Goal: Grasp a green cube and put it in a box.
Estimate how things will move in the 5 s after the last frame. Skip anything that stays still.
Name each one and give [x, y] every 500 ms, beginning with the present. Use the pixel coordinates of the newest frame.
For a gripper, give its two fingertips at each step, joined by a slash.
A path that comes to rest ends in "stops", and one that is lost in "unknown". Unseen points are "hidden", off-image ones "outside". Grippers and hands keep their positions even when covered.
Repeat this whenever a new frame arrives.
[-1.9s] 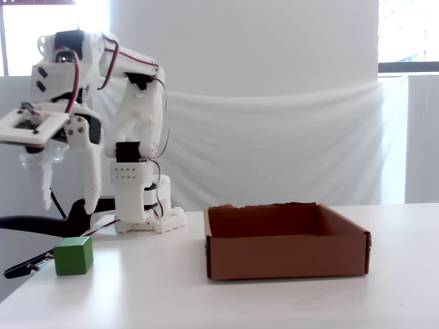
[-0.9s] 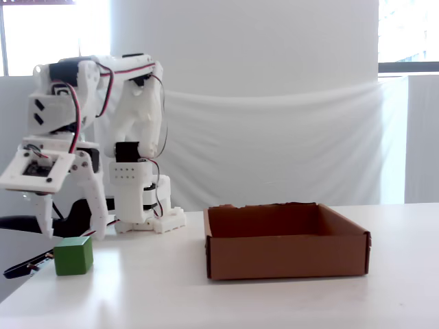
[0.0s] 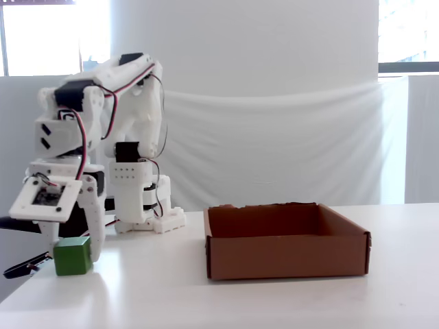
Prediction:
green cube: [73, 256] [73, 256] [99, 236] [158, 209] [207, 201] [231, 223] [246, 237] stops
white robot gripper: [54, 258]/[95, 260] [56, 263]/[93, 265] [82, 242]/[121, 245] [141, 217]/[178, 217] [190, 209]/[227, 207] [215, 228]/[250, 226] [230, 240]/[266, 236] [216, 225]/[257, 218] [167, 205]/[207, 196] [125, 235]/[159, 233] [128, 239]/[160, 237]

